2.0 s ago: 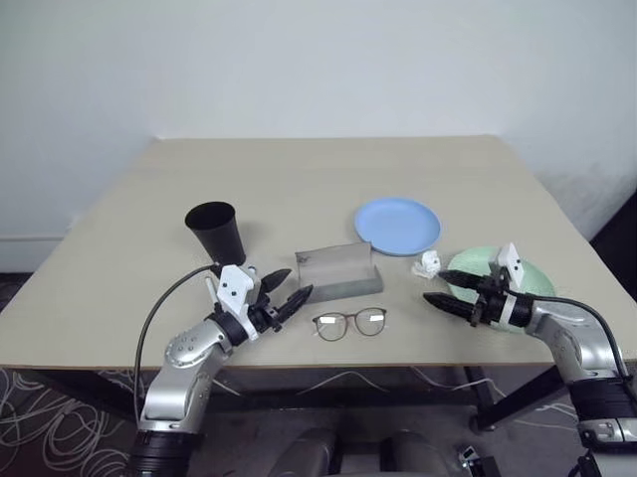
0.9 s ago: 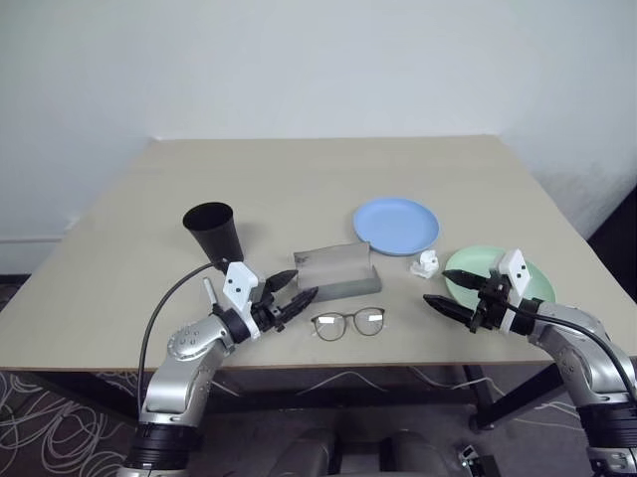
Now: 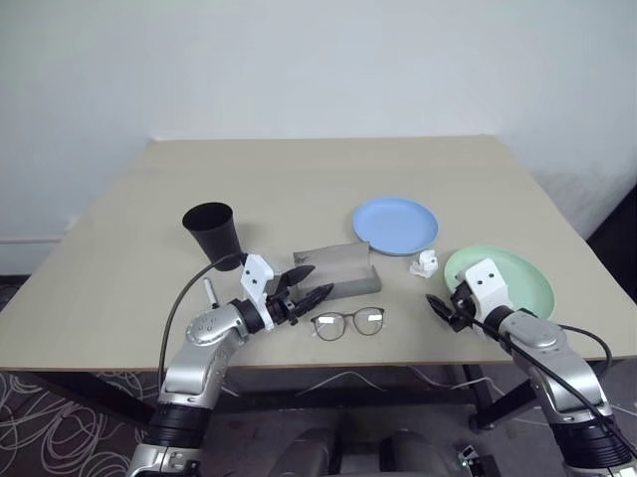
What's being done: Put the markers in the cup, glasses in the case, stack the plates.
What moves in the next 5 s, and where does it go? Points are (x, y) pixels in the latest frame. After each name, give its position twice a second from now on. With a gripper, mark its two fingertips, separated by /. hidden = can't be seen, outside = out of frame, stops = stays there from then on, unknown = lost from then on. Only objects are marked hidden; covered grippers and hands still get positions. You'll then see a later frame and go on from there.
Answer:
green plate: (501, 285) (501, 285) (501, 284) (501, 280) (464, 226) (405, 208) (399, 213) (394, 224) stops
crumpled white tissue: (425, 264) (425, 264) (425, 264) (425, 264) (425, 264) (425, 264) (425, 264) (425, 264) (424, 263) (423, 262) (417, 248)
left gripper: (316, 266)/(333, 284) (323, 267)/(342, 285) (326, 268)/(343, 287) (326, 268)/(343, 287) (326, 262)/(343, 282) (325, 259)/(343, 279) (323, 261)/(342, 280) (321, 261)/(340, 280) (328, 261)/(346, 280) stops
right gripper: (426, 294)/(458, 275) (436, 291)/(462, 275) (457, 282)/(468, 274) (461, 276)/(467, 271) (428, 244)/(433, 241) (383, 236)/(387, 232) (387, 233)/(394, 223) (396, 233)/(406, 216) (406, 259)/(421, 238) (414, 271)/(431, 251) (411, 255)/(420, 247)

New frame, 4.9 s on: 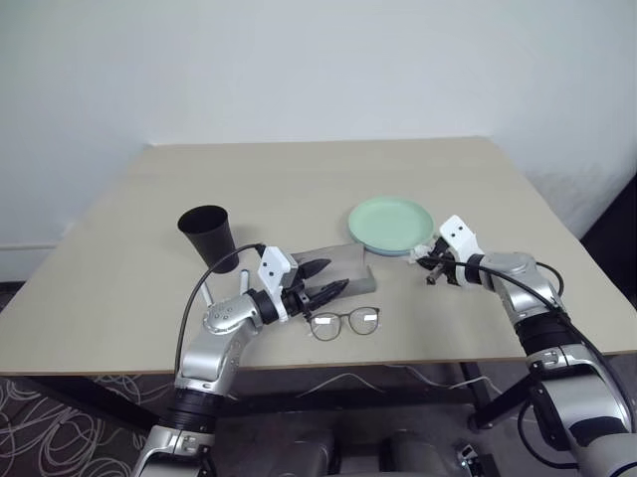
crumpled white tissue: (421, 254) (399, 222) (387, 236) stops
dark-framed glasses: (347, 324) (347, 324) (347, 324) (347, 324) (347, 324) (347, 324) (347, 324) (344, 324) (345, 310) (349, 288) (346, 262)
left gripper: (331, 260)/(349, 279) (330, 259)/(348, 278) (329, 260)/(347, 279) (336, 275)/(348, 301) (339, 292)/(342, 319) (343, 305)/(341, 331) (347, 308)/(345, 325) (347, 315)/(345, 321) (348, 302)/(346, 306) (350, 278)/(348, 282) (346, 252)/(344, 256)
right gripper: (416, 261)/(425, 253) (392, 230)/(402, 221) (382, 238)/(402, 217) (395, 275)/(408, 246) (399, 301)/(410, 270) (394, 302)/(408, 272) (389, 303)/(406, 274) (387, 300)/(404, 271) (390, 303)/(406, 273) (394, 307)/(408, 277) (397, 310)/(409, 279)

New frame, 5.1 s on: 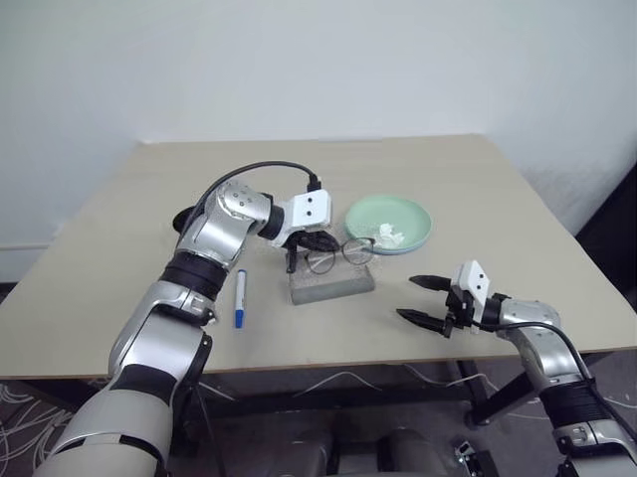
dark-framed glasses: (339, 255) (332, 268) (335, 272) (335, 278) (334, 279) (334, 279) (334, 279) hidden hidden hidden hidden
left gripper: (340, 245)/(338, 249) (334, 257)/(332, 261) (337, 261)/(334, 268) (337, 262)/(334, 279) (339, 232)/(341, 248) (327, 244)/(326, 249) (322, 262)/(324, 267) (286, 261)/(302, 266) (249, 261)/(280, 266) (230, 269)/(266, 271) (236, 272)/(268, 273)
right gripper: (396, 310)/(408, 278) (392, 313)/(404, 281) (391, 313)/(404, 282) (392, 315)/(405, 284) (387, 312)/(399, 280) (384, 294)/(397, 260) (387, 290)/(401, 256) (384, 295)/(396, 260) (381, 299)/(391, 265) stops

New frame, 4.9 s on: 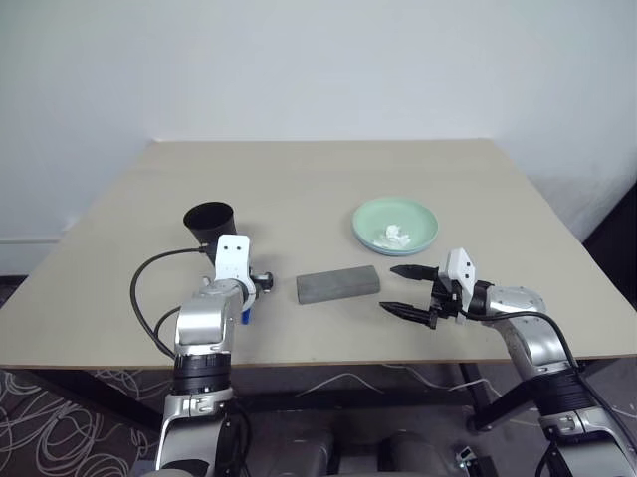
blue-capped marker: (244, 296) (252, 290) (264, 211) (223, 159) hidden hidden hidden (219, 229) stops
black-capped marker: (214, 297) (214, 297) hidden (214, 297) (214, 297) (214, 297) (214, 297) (214, 297) (214, 297) (209, 298) (210, 275)
left gripper: (233, 273)/(269, 275) (249, 265)/(263, 265) (267, 194)/(277, 197) (220, 141)/(232, 143) (208, 148)/(232, 154) (223, 141)/(255, 149) (227, 173)/(261, 182) (189, 244)/(225, 246) (184, 279)/(216, 279) (196, 281)/(211, 280) (207, 259)/(213, 258)

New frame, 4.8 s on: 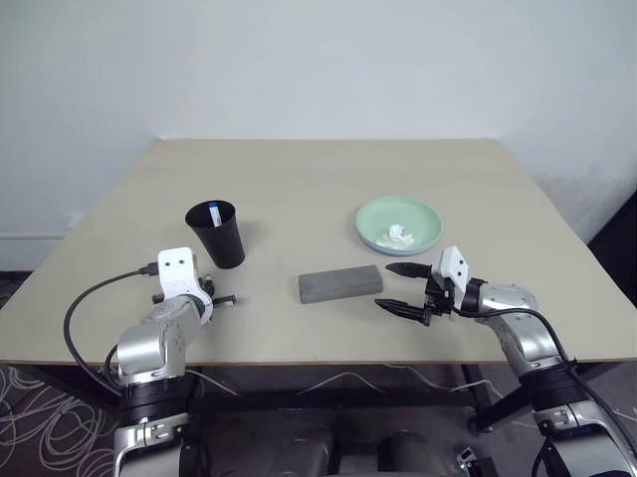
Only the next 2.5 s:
black-capped marker: (207, 296) (214, 244) (221, 191) hidden hidden hidden
left gripper: (203, 279)/(209, 278) (213, 228)/(220, 228) (222, 176)/(231, 178) (231, 178)/(243, 183) (253, 194)/(270, 206) (276, 210)/(298, 229)

